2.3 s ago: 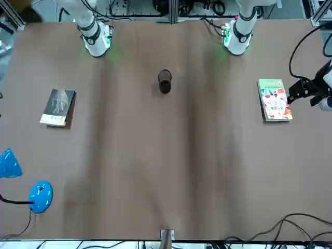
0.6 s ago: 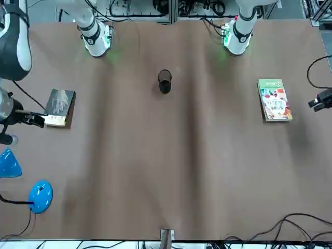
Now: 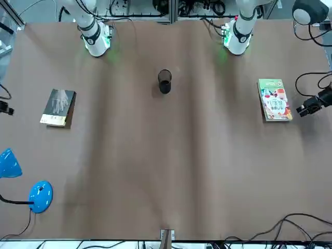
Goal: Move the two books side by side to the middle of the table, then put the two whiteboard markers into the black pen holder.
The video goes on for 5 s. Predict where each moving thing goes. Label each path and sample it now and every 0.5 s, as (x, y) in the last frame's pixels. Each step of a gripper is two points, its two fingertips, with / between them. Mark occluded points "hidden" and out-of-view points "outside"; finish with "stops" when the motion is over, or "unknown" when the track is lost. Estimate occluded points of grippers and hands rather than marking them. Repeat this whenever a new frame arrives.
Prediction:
dark book with hand on cover: (58, 107) (58, 107) (58, 107) (58, 107) (58, 107) (59, 107) (59, 107) (60, 107) (56, 96) (47, 78) (36, 63)
colorful green-topped book: (275, 100) (275, 100) (275, 100) (275, 100) (275, 100) (276, 99) (277, 98) (276, 99) (264, 109) (246, 126) (229, 143)
left gripper: (13, 115)/(14, 110) (18, 117)/(20, 110) (26, 122)/(28, 114) (36, 129)/(37, 123) (42, 128)/(42, 123) (45, 125)/(45, 121) (48, 122)/(48, 119) (50, 120)/(51, 118) (45, 110)/(46, 108) (37, 95)/(38, 92) (25, 81)/(25, 78)
right gripper: (297, 110)/(301, 116) (292, 109)/(296, 115) (287, 107)/(292, 114) (285, 107)/(291, 113) (286, 108)/(291, 113) (288, 108)/(292, 112) (291, 108)/(293, 111) (292, 110)/(293, 112) (280, 122)/(281, 125) (261, 141)/(262, 143) (244, 159)/(245, 162)

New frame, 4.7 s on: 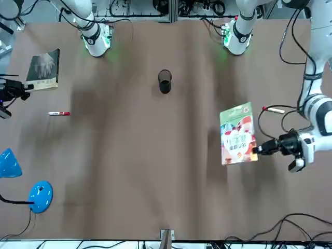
dark book with hand on cover: (43, 71) (31, 58) (33, 55) (57, 75) (93, 102) (126, 126) (134, 134) (141, 142) (147, 145) stops
colorful green-topped book: (238, 134) (224, 148) (205, 147) (189, 143) (179, 142) (173, 143) stops
left gripper: (33, 88)/(34, 86) (19, 77)/(20, 74) (21, 78)/(21, 74) (45, 99)/(46, 95) (82, 126)/(83, 122) (117, 148)/(118, 145) (125, 155)/(126, 152) (133, 161)/(134, 159) (140, 163)/(140, 161) stops
right gripper: (253, 149)/(253, 152) (239, 165)/(240, 168) (218, 164)/(218, 167) (199, 159)/(199, 162) (187, 157)/(188, 160) (182, 158)/(183, 160) (182, 157)/(183, 160) (182, 156)/(183, 159) (187, 158)/(188, 162) (197, 162)/(198, 167) (217, 165)/(218, 169)

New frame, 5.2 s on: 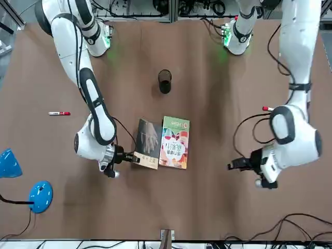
left gripper: (139, 161)/(140, 159) (139, 162)/(140, 159) (139, 162)/(140, 159) (128, 167)/(129, 164) (107, 163)/(108, 160) (86, 148)/(87, 144) (80, 130)/(80, 127) (70, 118)/(73, 112) (52, 115)/(62, 102) (53, 114)/(61, 98) (57, 120)/(63, 102)
right gripper: (227, 165)/(228, 170) (255, 151)/(265, 153) (282, 137)/(302, 137) (291, 116)/(313, 116) (287, 106)/(309, 106) (286, 103)/(307, 108) (288, 104)/(306, 116) (282, 105)/(298, 119) (272, 104)/(285, 120) (269, 103)/(278, 119) (270, 102)/(277, 116)

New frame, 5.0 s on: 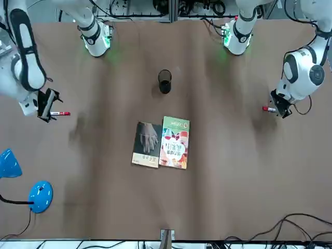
red-capped whiteboard marker: (59, 114) (59, 114) (59, 114) (59, 114) (59, 114) (59, 114) (59, 114) (64, 115) (76, 114) (98, 107) (115, 97)
red-capped whiteboard marker: (273, 110) (273, 110) (273, 111) (266, 115) (246, 120) (219, 110) (192, 93) (173, 77) (162, 70) (161, 74) (165, 82)
left gripper: (57, 120)/(63, 102) (58, 122)/(63, 104) (59, 124)/(63, 107) (59, 122)/(62, 104) (61, 120)/(64, 104) (62, 117)/(64, 108) (63, 116)/(64, 111) (68, 117)/(69, 112) (81, 116)/(81, 111) (103, 107)/(102, 103) (120, 98)/(118, 92)
right gripper: (270, 102)/(277, 116) (269, 105)/(275, 115) (268, 108)/(272, 115) (262, 115)/(265, 120) (241, 121)/(245, 125) (214, 111)/(218, 114) (188, 94)/(192, 97) (168, 79)/(173, 82) (158, 72)/(162, 75) (157, 76)/(161, 79) (161, 85)/(165, 87)

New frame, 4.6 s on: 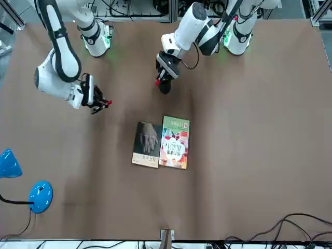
red-capped whiteboard marker: (102, 106) (118, 94) (124, 93) (130, 93) (131, 97) (132, 98) (139, 92) (150, 84) (157, 79) (160, 75) (163, 74)
red-capped whiteboard marker: (161, 76) (167, 84) (164, 81) (163, 79) (165, 83) (164, 83) (165, 81) hidden hidden hidden (165, 81)
left gripper: (108, 106)/(106, 101) (123, 95)/(121, 90) (128, 93)/(126, 89) (132, 93)/(131, 89) (134, 98)/(132, 94) (134, 99)/(133, 94) (141, 93)/(139, 89) (153, 84)/(151, 80) (160, 78)/(157, 75) (163, 74)/(161, 71) (166, 73)/(163, 69)
right gripper: (157, 78)/(161, 80) (162, 87)/(167, 89) (160, 83)/(165, 85) (159, 81)/(164, 83) (162, 85)/(167, 86) (161, 84)/(165, 85) (156, 82)/(172, 83) (162, 93)/(179, 95) (177, 105)/(194, 109) (196, 119)/(214, 124) (222, 129)/(242, 134)

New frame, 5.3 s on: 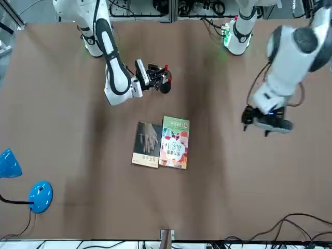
red-capped whiteboard marker: (164, 75) (164, 78) (164, 81) (162, 76) stops
left gripper: (168, 74)/(165, 70) (168, 78)/(165, 70) (170, 85)/(163, 71) (153, 104)/(149, 86) (132, 122)/(129, 100) (104, 137)/(105, 113) (76, 134)/(84, 116) (48, 128)/(63, 117) (25, 123)/(46, 118) (18, 121)/(40, 118) (16, 120)/(38, 117)
right gripper: (244, 131)/(266, 136) (269, 123)/(292, 125) (279, 114)/(302, 115) (280, 99)/(303, 99) (283, 104)/(307, 103) (277, 102)/(301, 102) (276, 102)/(300, 102) (277, 102)/(300, 102) (277, 102)/(300, 102) stops

